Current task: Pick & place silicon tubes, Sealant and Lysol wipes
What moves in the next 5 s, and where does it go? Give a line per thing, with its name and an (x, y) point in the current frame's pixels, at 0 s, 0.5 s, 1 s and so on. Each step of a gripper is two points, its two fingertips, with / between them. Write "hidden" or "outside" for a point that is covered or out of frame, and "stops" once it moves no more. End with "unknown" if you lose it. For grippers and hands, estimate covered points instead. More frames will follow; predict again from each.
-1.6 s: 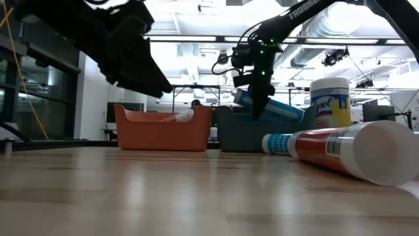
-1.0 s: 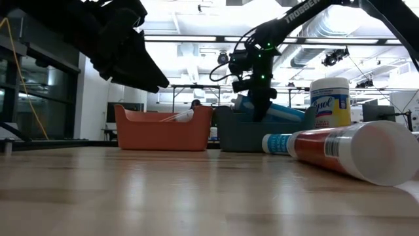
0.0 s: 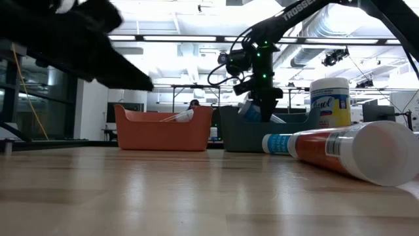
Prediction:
blue sealant tube: (272, 125) (275, 115) (277, 105) hidden hidden hidden hidden hidden hidden hidden hidden
red and white silicone tube: (349, 151) (346, 151) (343, 151) (336, 151) (325, 151) (315, 151) (315, 151) (319, 151) stops
robot's left gripper: (154, 88)/(152, 81) (157, 70)/(146, 58) (158, 75)/(150, 64) (158, 77)/(149, 66) stops
robot's right gripper: (268, 125)/(265, 122) (271, 108)/(269, 108) (273, 99)/(272, 102) (275, 99)/(273, 102) (274, 101)/(270, 101) (280, 96)/(280, 98) (277, 66)/(279, 73) (282, 46)/(296, 51) (307, 53)/(329, 55) (299, 87)/(331, 86) (294, 104)/(333, 101)

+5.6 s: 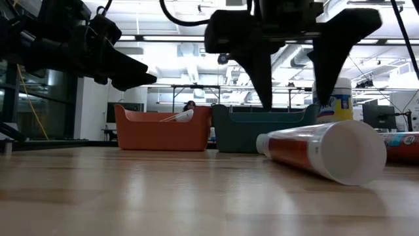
red and white silicone tube: (319, 151) (326, 151) (329, 151) (315, 150) (297, 148) (264, 139) (243, 118) (234, 49) (223, 31) (213, 32) (205, 34)
robot's right gripper: (276, 110)/(326, 104) (296, 160)/(348, 149) (297, 195)/(346, 187) (296, 192)/(327, 188) (271, 173)/(296, 169) (238, 153)/(262, 153) (222, 125)/(243, 125) (218, 55)/(236, 56) (208, 37)/(227, 37) (203, 42)/(221, 41) (193, 48)/(210, 45)

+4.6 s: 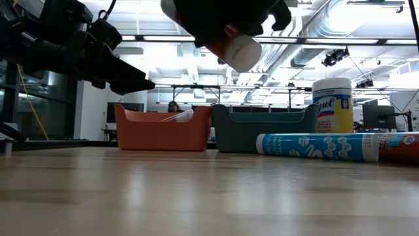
red and white silicone tube: (211, 32) (203, 35) (195, 22) (179, 7) (167, 3) (164, 2) (163, 2) (162, 2) (163, 3) (164, 10) (165, 20)
robot's left gripper: (155, 86)/(147, 77) (156, 83)/(149, 74) (160, 47)/(148, 26) (171, 4)/outside outside outside outside outside outside outside (184, 5)/outside
robot's right gripper: (199, 43)/(217, 41) (194, 47)/(211, 45) (185, 33)/(203, 31) (166, 15)/(183, 16) outside/(168, 4) outside/(162, 2) outside/(160, 3) outside/(160, 3) outside/(160, 5) outside/(172, 3) (162, 15)/(194, 29)

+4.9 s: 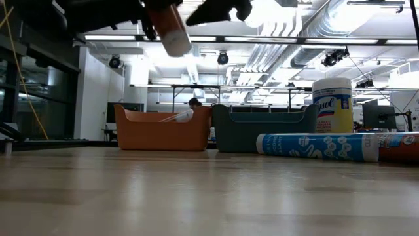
red and white silicone tube: (164, 16) (166, 38) (167, 61) (168, 82) (167, 93) (167, 95) (166, 99) (164, 109) (163, 121) hidden (164, 127)
robot's left gripper: outside (185, 39)/(184, 30) (179, 62)/(179, 61) (181, 93)/(181, 95) (176, 107)/(174, 109) (177, 107)/(175, 109) (172, 113)/(170, 115) (171, 124)/(168, 127) (170, 122)/(168, 130) (168, 116)/(168, 125) (172, 114)/(171, 122)
robot's right gripper: (155, 10)/(187, 23) (186, 59)/(218, 74) (218, 111)/(247, 118) (216, 113)/(243, 116) (216, 113)/(243, 116) (216, 112)/(243, 116) (215, 113)/(243, 118) stops

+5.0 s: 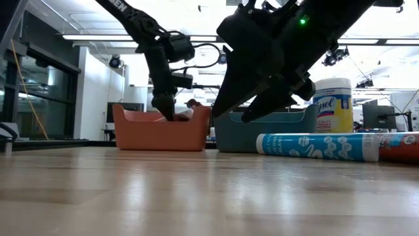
robot's left gripper: (173, 114)/(172, 122) (172, 106)/(170, 115) (173, 71)/(175, 75) (175, 62)/(175, 58) (161, 69)/(160, 62) (146, 53)/(142, 43) (143, 50)/(138, 38) (140, 43)/(132, 30) (132, 47)/(120, 32) (130, 55)/(119, 42) (127, 73)/(115, 61)
robot's right gripper: (214, 113)/(242, 120) (214, 114)/(241, 120) (226, 72)/(247, 81) (270, 13)/(283, 28) (303, 51)/(314, 59) (309, 78)/(323, 80) (315, 108)/(325, 102) (308, 109)/(321, 105) (305, 109)/(319, 106) (323, 138)/(335, 131) (303, 141)/(317, 139)

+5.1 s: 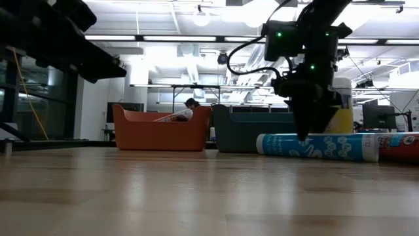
blue sealant tube: (317, 146) (317, 146) (315, 146) (311, 146) (307, 146) (306, 146) (304, 131) (294, 91) (281, 67) (277, 78) (273, 90)
robot's left gripper: (126, 73)/(114, 60) (121, 76)/(106, 62) stops
robot's right gripper: (301, 141)/(315, 139) (291, 151)/(305, 149) (291, 164)/(306, 160) (297, 166)/(305, 163) (301, 167)/(306, 164) (299, 166)/(306, 164) (295, 153)/(301, 151) (296, 102)/(299, 98) (272, 72)/(273, 65) (272, 88)/(271, 81) (277, 99)/(273, 93)

